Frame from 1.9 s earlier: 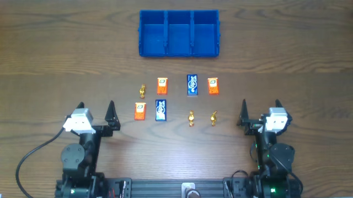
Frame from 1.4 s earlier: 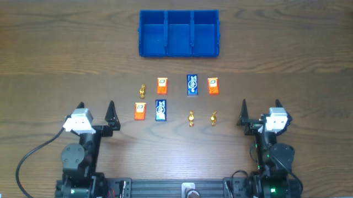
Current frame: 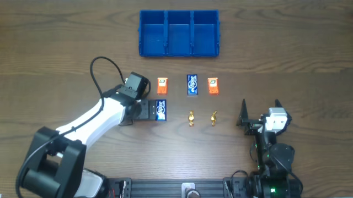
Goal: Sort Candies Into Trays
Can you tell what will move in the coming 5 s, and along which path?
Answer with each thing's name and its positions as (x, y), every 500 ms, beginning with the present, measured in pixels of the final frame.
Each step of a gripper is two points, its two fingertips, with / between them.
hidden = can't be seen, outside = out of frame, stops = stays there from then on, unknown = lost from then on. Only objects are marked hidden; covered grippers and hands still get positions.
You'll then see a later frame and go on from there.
orange Tic Tac box: hidden (140, 111) hidden (151, 42) stops
orange Tic Tac box: (162, 86) (162, 86) (162, 86) (162, 86) hidden hidden hidden hidden (154, 42) stops
robot's left gripper: (132, 108)/(156, 108) (140, 106)/(148, 106) (151, 27)/(161, 26) (145, 21)/(161, 21) (161, 81)/(181, 82) (159, 86)/(174, 86) (168, 58)/(176, 58) (149, 26)/(157, 26) (158, 30)/(181, 30) (212, 86)/(233, 88) (215, 86)/(223, 87)

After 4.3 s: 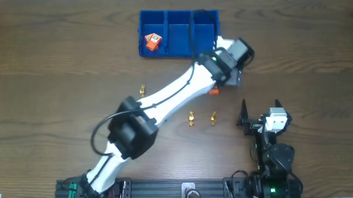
orange Tic Tac box: (213, 86) hidden hidden hidden hidden (155, 41) stops
robot's left gripper: (216, 68)/(239, 72) (211, 86)/(229, 87) (213, 86)/(222, 86) (152, 19)/(161, 18) (150, 27)/(162, 27) (102, 22)/(135, 20) (78, 90)/(110, 93) (88, 99)/(116, 100) stops
robot's right gripper: (246, 99)/(276, 99) (246, 99)/(276, 99) (246, 99)/(276, 99) (246, 99)/(276, 99) (246, 99)/(276, 99) (246, 99)/(276, 99) (246, 99)/(276, 99) (246, 99)/(276, 99) (246, 99)/(276, 99) (244, 97)/(273, 99) (178, 92)/(204, 85)

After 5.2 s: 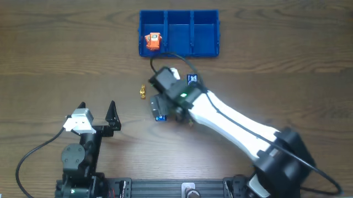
blue Eclipse gum pack: (161, 110) hidden hidden hidden hidden (178, 42) (178, 42) hidden hidden (176, 43) (176, 43)
blue Eclipse gum pack: (192, 85) (192, 85) (192, 85) (192, 85) (192, 85) (192, 85) (192, 85) hidden hidden hidden (186, 42)
robot's right gripper: (154, 102)/(180, 96) (151, 110)/(172, 110) (157, 108)/(164, 108) (176, 18)/(185, 19) (174, 25)/(181, 26) (175, 36)/(192, 36) (186, 82)/(202, 83) (186, 85)/(193, 85) (176, 22)/(184, 22) (173, 24)/(187, 25) (133, 70)/(149, 67)

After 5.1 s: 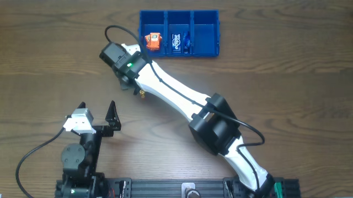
gold-wrapped candy: (142, 91) hidden hidden hidden hidden (199, 47) stops
robot's right gripper: (129, 77)/(145, 74) (139, 89)/(148, 89) (145, 86)/(149, 86) (205, 20)/(209, 21) (198, 30)/(212, 31) (184, 104)/(198, 103) (184, 117)/(198, 117) (188, 115)/(191, 115) (204, 29)/(208, 30) (203, 25)/(211, 26) (208, 76)/(223, 76)

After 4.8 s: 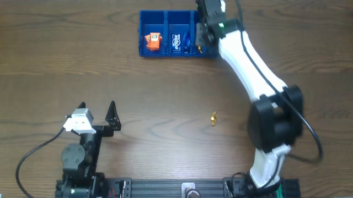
gold-wrapped candy: (213, 118) (213, 118) hidden hidden hidden hidden (208, 34) stops
robot's right gripper: (204, 32)/(219, 33) (208, 113)/(222, 115) (208, 116)/(217, 117) (201, 88)/(205, 88) (208, 24)/(212, 24) (224, 20)/(250, 22) (262, 88)/(291, 97) (246, 99)/(277, 99) stops

